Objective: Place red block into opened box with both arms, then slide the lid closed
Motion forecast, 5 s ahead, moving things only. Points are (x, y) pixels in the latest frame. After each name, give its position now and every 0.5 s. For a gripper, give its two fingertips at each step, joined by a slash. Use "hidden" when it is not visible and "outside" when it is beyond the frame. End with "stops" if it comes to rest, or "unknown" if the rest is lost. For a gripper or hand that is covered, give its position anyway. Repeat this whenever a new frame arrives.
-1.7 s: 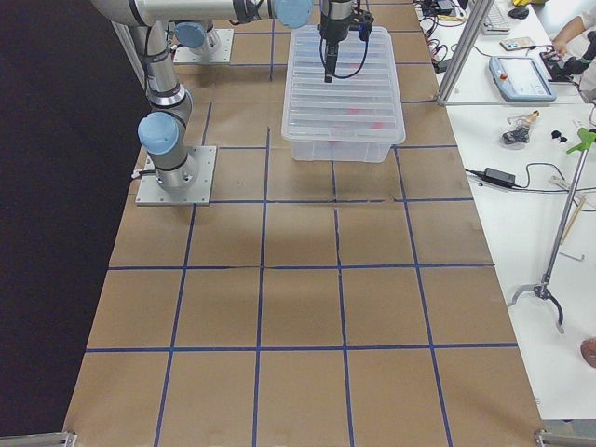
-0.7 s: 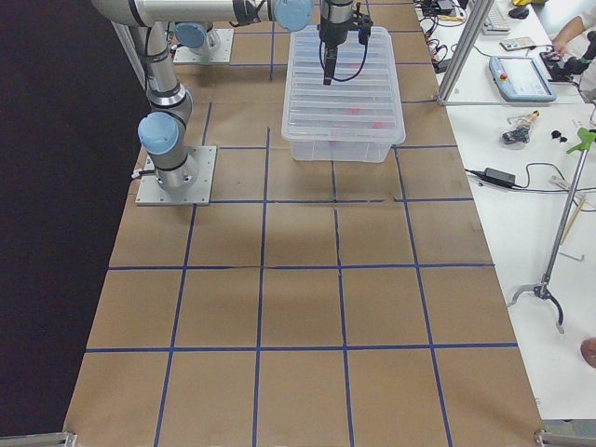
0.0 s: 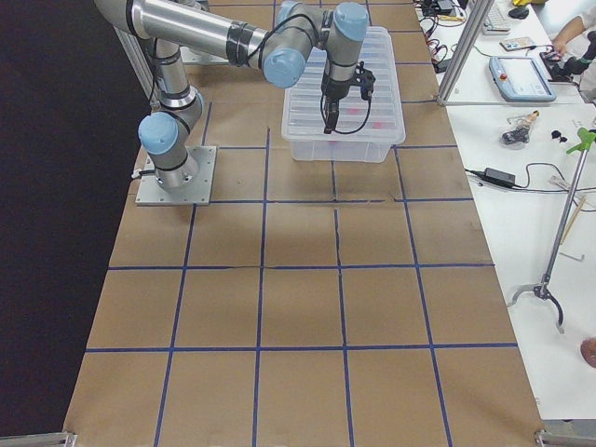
clear plastic lid: (343, 82) (343, 82) (343, 83) (344, 87) (345, 101) (343, 113) (343, 119) stops
robot's left gripper: outside outside outside outside outside outside (338, 14)/(319, 13) (339, 32)/(321, 30) (337, 40)/(320, 38) (336, 42)/(325, 41) (337, 33)/(330, 32)
robot's right gripper: (327, 110)/(327, 131) (324, 132)/(324, 154) (323, 140)/(323, 161) (326, 146)/(329, 167) (323, 166)/(327, 187) (321, 175)/(324, 198) (318, 183)/(320, 207) (323, 174)/(324, 197) (332, 121)/(329, 144) (332, 71)/(327, 92) (328, 59)/(324, 77)

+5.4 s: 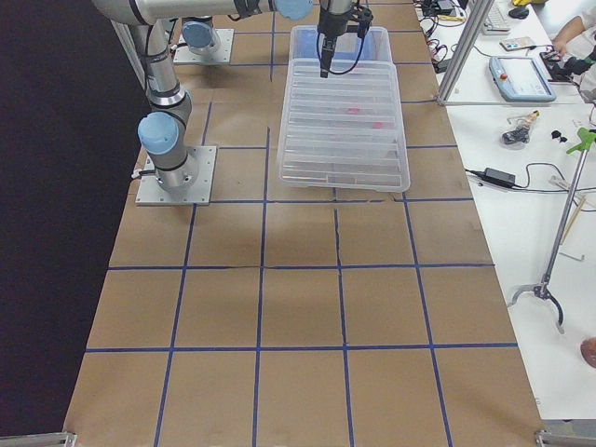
red block: hidden hidden hidden (334, 62) hidden hidden hidden hidden (330, 75) stops
robot's left gripper: (337, 18)/(329, 18) (337, 18)/(329, 18) (336, 43)/(328, 44) (334, 68)/(326, 68) (333, 76)/(325, 76) (335, 75)/(324, 75) (341, 51)/(322, 52) (336, 19)/(316, 24) outside/(316, 7) outside outside
robot's right gripper: (328, 58)/(323, 77) (328, 59)/(323, 77) (327, 59)/(323, 77) (327, 59)/(323, 78) (324, 62)/(320, 80) (325, 64)/(320, 83) (329, 77)/(326, 97) (329, 132)/(329, 156) (330, 196)/(331, 222) (327, 202)/(324, 228) (323, 187)/(320, 212)

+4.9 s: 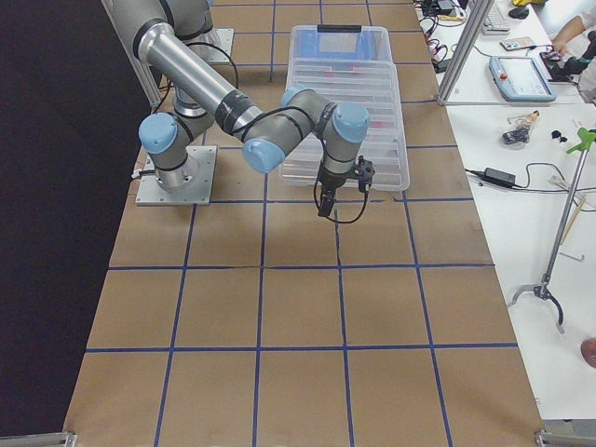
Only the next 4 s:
clear plastic lid: (344, 122) (343, 113) (342, 104) (343, 97) (343, 90) (343, 84) stops
robot's right gripper: (324, 191)/(321, 216) (320, 180)/(317, 204) (322, 168)/(321, 192) (325, 155)/(326, 178) (327, 145)/(328, 167) (327, 140)/(328, 162) (332, 131)/(334, 153) (337, 100)/(335, 121) (334, 67)/(330, 86)

